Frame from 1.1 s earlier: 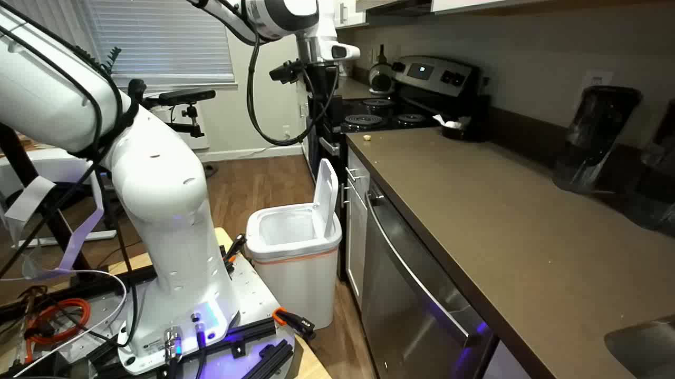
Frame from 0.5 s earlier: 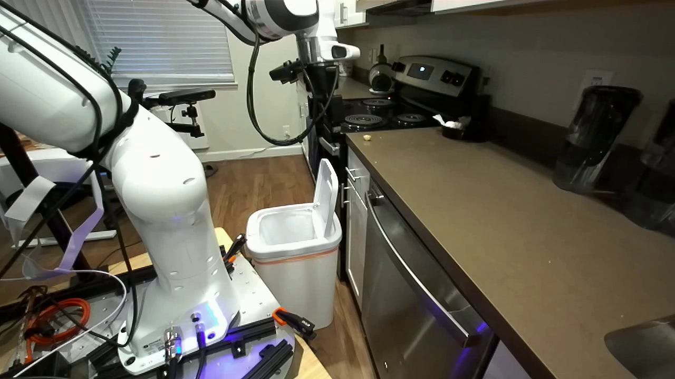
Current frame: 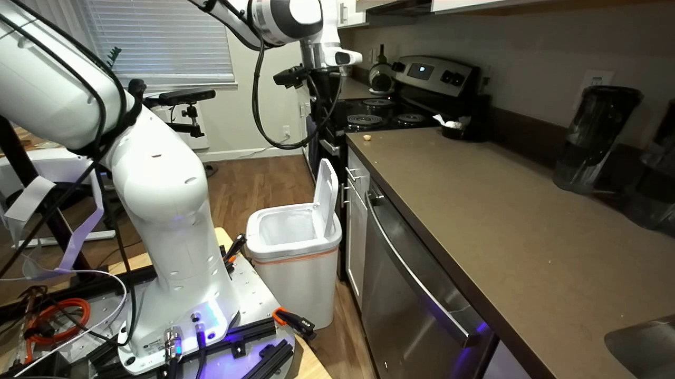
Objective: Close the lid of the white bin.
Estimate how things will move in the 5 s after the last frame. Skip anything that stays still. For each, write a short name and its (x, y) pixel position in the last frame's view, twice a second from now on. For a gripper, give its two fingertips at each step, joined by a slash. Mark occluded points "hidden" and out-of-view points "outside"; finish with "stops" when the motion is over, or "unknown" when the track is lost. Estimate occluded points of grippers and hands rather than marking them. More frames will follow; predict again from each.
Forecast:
white bin lid: (326, 197) (326, 197) (326, 197) (326, 197) (326, 197) (326, 197) (326, 197) (322, 196) (317, 197) (311, 198) (305, 202)
robot gripper: (335, 141)/(332, 136) (343, 156)/(340, 152) (342, 161)/(339, 157) (341, 165)/(337, 160) (339, 168)/(336, 164) (339, 174)/(336, 170) (341, 181)/(337, 177) (337, 189)/(335, 185) (328, 194)/(326, 190) (318, 199)/(317, 194) (306, 201)/(306, 197)

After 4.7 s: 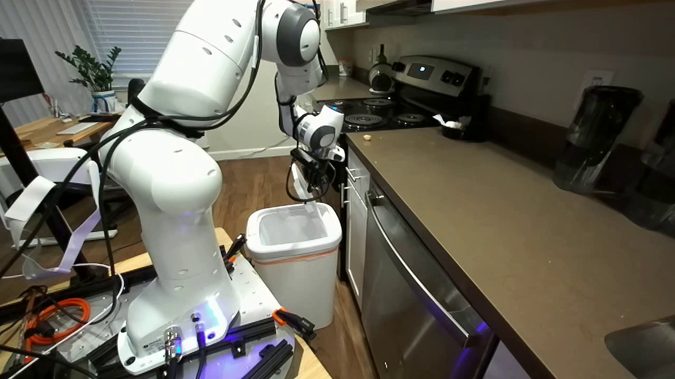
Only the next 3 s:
white bin lid: (309, 199) (303, 204) (297, 209) (294, 213) (292, 218) (292, 221) (291, 224)
robot gripper: (314, 200)/(313, 196) (302, 202)/(302, 198) (291, 203)/(292, 200) (287, 207)/(288, 204) (285, 212)/(286, 209) (288, 218)/(289, 215) (291, 223)/(292, 220)

